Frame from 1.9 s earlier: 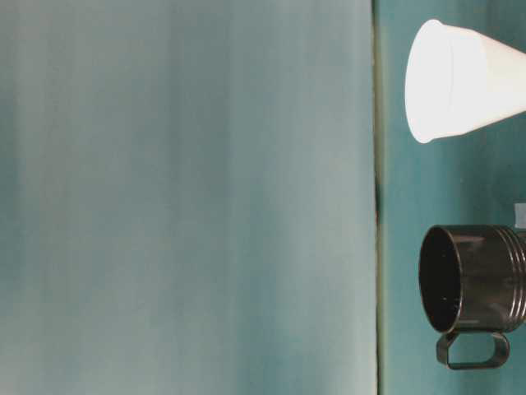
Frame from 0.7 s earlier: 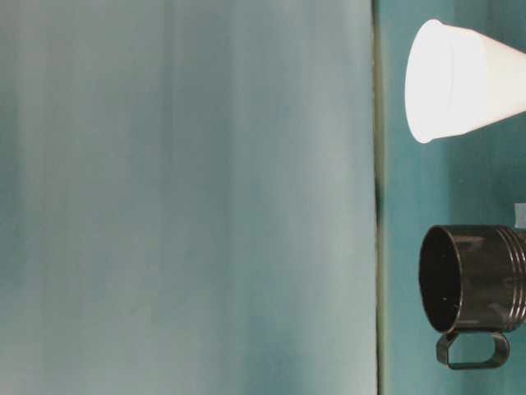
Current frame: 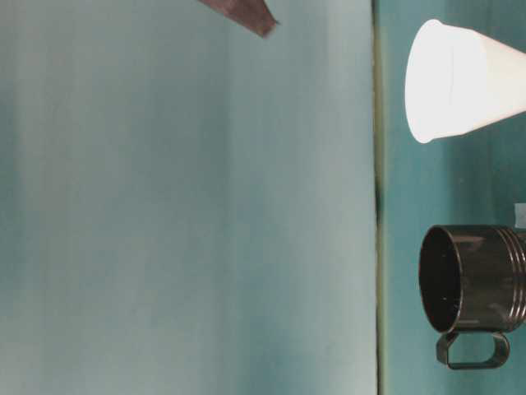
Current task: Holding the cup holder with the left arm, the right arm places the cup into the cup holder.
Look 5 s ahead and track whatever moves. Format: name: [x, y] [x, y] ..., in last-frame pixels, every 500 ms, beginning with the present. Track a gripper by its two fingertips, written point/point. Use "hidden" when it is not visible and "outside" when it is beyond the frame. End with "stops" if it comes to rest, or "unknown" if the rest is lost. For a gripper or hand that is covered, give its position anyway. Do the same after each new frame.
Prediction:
robot's left gripper: outside outside outside [391, 384]/[393, 385] [405, 388]/[406, 389] [406, 388]/[409, 390] [387, 371]/outside [424, 353]/[475, 387] [446, 332]/[501, 357] [456, 327]/[511, 349] [467, 329]/[524, 352]
robot's right gripper: [265, 36]/[265, 36] [341, 40]/[341, 40] [367, 44]/[367, 44] [376, 61]/[376, 61] [376, 62]/[376, 62] [387, 74]/[375, 61] [409, 78]/[392, 59] [419, 82]/[400, 63] [439, 98]/[416, 75] stops

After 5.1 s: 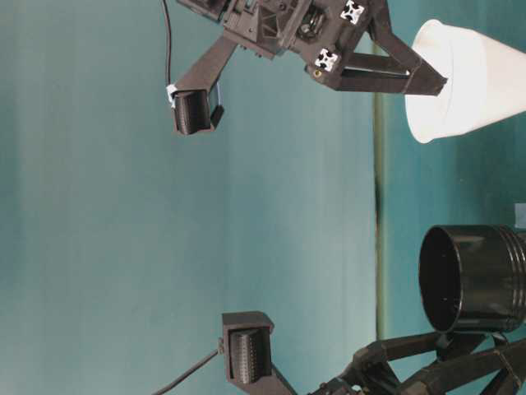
white paper cup: [464, 81] [464, 81] [464, 81] [464, 81] [463, 81] [461, 78] [454, 77] [424, 67] [374, 54] [340, 40] [266, 43]
black cup holder with handle: [478, 286] [478, 286] [478, 286] [478, 286] [478, 285] [477, 283] [472, 279] [450, 266] [423, 240] [402, 219] [395, 209]
robot's left gripper: [468, 328]/[524, 350] [468, 328]/[524, 349] [468, 328]/[524, 349] [467, 327]/[524, 348] [486, 335]/[502, 341] [486, 335]/[500, 341] [476, 332]/[490, 338] [447, 324]/[460, 328] [419, 294]/[431, 298] [399, 274]/[410, 277] [394, 266]/[404, 269]
robot's right gripper: [439, 100]/[416, 77] [440, 99]/[416, 76] [462, 96]/[434, 73] [461, 98]/[434, 75] [454, 90]/[445, 82] [443, 95]/[442, 94] [441, 93]/[440, 92] [397, 85]/[397, 84] [352, 65]/[352, 64] [321, 51]/[321, 51] [252, 52]/[253, 52]

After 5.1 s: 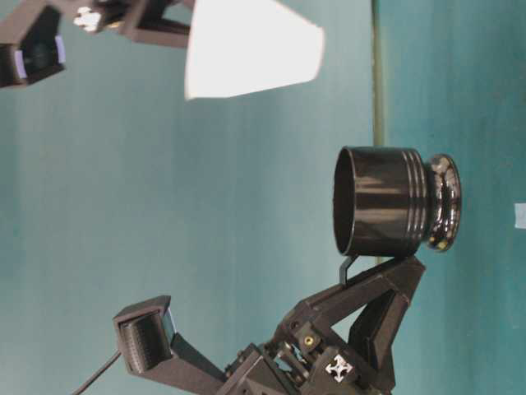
white paper cup: [248, 44] [170, 67] [158, 99] [186, 132] [262, 150] [314, 154] [343, 150] [360, 145] [360, 139] [362, 126] [380, 120]
black cup holder with handle: [394, 207] [401, 192] [399, 176] [394, 164] [393, 162] [394, 157] [399, 156] [405, 154] [402, 150] [398, 142] [418, 137]
robot's left gripper: [395, 264]/[405, 267] [401, 251]/[411, 253] [400, 232]/[411, 232] [392, 223]/[402, 223] [391, 222]/[401, 222] [393, 221]/[403, 221] [389, 217]/[400, 217] [387, 215]/[397, 215] [385, 212]/[395, 212] [374, 206]/[384, 205] [388, 209]/[398, 208]
robot's right gripper: [234, 58]/[235, 57] [159, 79]/[160, 78] [135, 104]/[136, 103] [184, 141]/[185, 140] [253, 158]/[254, 157] [303, 161]/[303, 159] [328, 157]/[328, 156] [343, 154]/[343, 153] [339, 151]/[339, 149] [331, 169]/[332, 131] [282, 161]/[290, 126]

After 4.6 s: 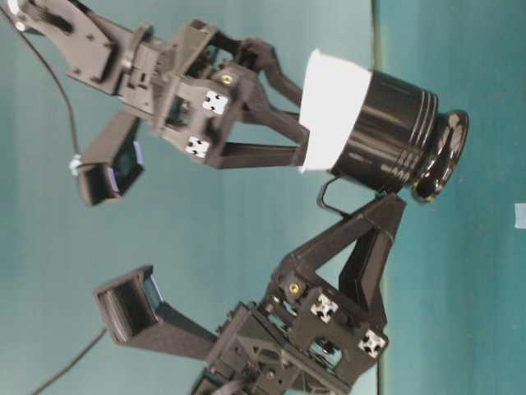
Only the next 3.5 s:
white paper cup: [362, 124] [383, 119] [404, 114] [426, 139] [446, 164] [449, 169] stops
black cup holder with handle: [397, 141] [422, 136] [446, 132] [471, 149] [492, 167] [493, 172] stops
robot's left gripper: [375, 208]/[385, 207] [397, 208]/[407, 207] [429, 198]/[441, 197] [471, 206]/[485, 204] [498, 232]/[513, 231] [479, 228]/outside [447, 222]/[493, 217] [432, 237]/[475, 237]
robot's right gripper: [324, 167]/[326, 132] [278, 160]/[287, 126] [254, 155]/[268, 121] [255, 153]/[270, 118] [264, 148]/[277, 114] [273, 143]/[284, 109] stops

